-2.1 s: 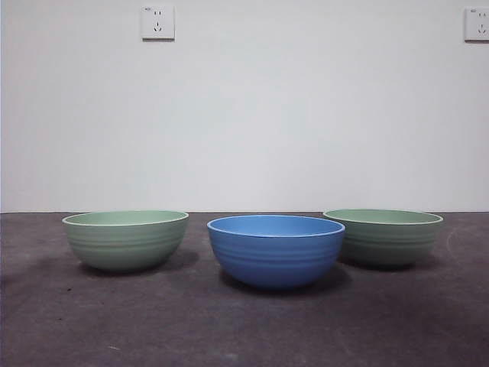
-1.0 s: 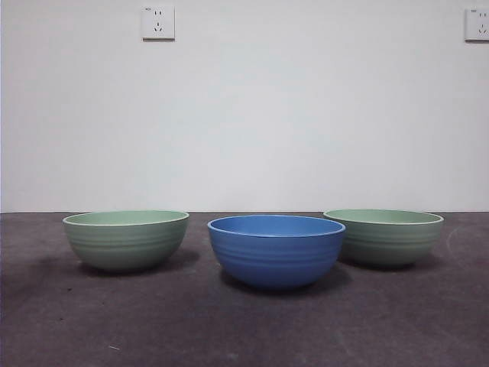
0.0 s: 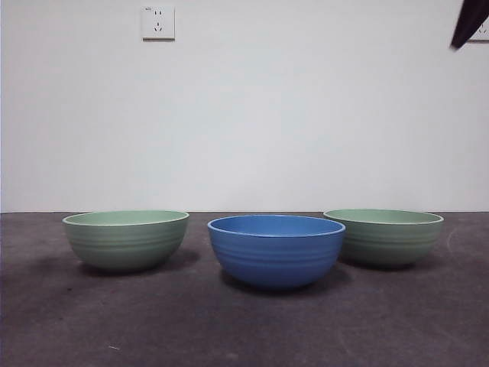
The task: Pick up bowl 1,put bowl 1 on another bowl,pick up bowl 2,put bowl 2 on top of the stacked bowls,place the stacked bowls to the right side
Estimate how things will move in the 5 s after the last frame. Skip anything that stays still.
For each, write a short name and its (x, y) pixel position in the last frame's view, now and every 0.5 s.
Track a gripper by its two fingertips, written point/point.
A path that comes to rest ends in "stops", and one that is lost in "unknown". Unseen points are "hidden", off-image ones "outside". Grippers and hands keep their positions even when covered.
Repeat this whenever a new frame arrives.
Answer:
green bowl: (383, 238) (383, 238) (382, 235) (372, 171) (297, 170) (278, 212) (276, 224) (277, 231) stops
green bowl: (126, 240) (126, 240) (126, 240) (126, 240) (126, 240) (126, 240) (126, 240) (126, 240) (126, 240) (134, 219) (171, 174)
left gripper: outside outside outside outside outside outside outside (66, 114)/(28, 128) (93, 198)/(40, 214) (99, 214)/(65, 224) (128, 171)/(118, 175)
right gripper: (453, 49)/(487, 70) (402, 182)/(471, 204) (418, 231)/(441, 239) (411, 173)/(421, 177) (337, 172)/(346, 176) (321, 213)/(330, 214) (313, 204)/(333, 207) (342, 90)/(375, 103) outside outside outside

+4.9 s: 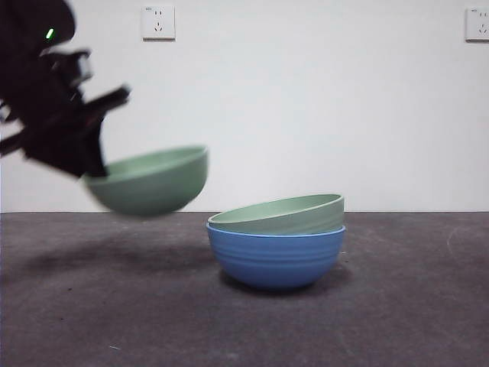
green bowl: (277, 231) (277, 231) (280, 230) (283, 229) (283, 229) (283, 229) (280, 222) (341, 183) (386, 210) (394, 221) (395, 222)
green bowl: (147, 181) (262, 146) (275, 210) (278, 214) (278, 214) (278, 214) (278, 206) (340, 168) (385, 195) (394, 207) (394, 208)
blue bowl: (277, 251) (277, 251) (278, 252) (281, 253) (281, 253) (281, 253) (280, 244) (341, 200) (386, 226) (395, 236) (395, 236)
left gripper: (105, 179)/(95, 183) (216, 144)/(207, 148) (232, 209)/(220, 213) (247, 174)/(211, 186) outside outside outside outside outside outside outside
right gripper: outside outside outside outside (306, 126)/(381, 156) (301, 226)/(356, 256) (315, 216)/(345, 231) (375, 178)/(395, 187) (418, 206)/(438, 215) (423, 213)/(450, 230) (427, 187)/(455, 196)

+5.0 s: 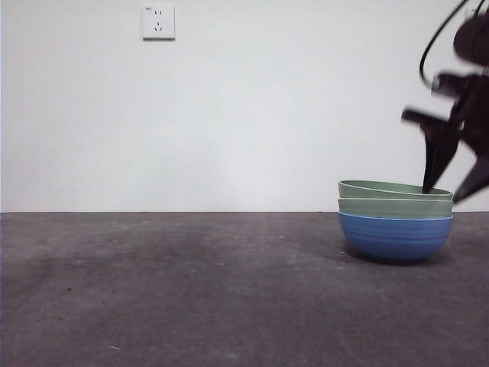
right gripper: (424, 193)/(453, 203) (482, 50)/(487, 56) outside outside outside outside outside outside outside outside outside

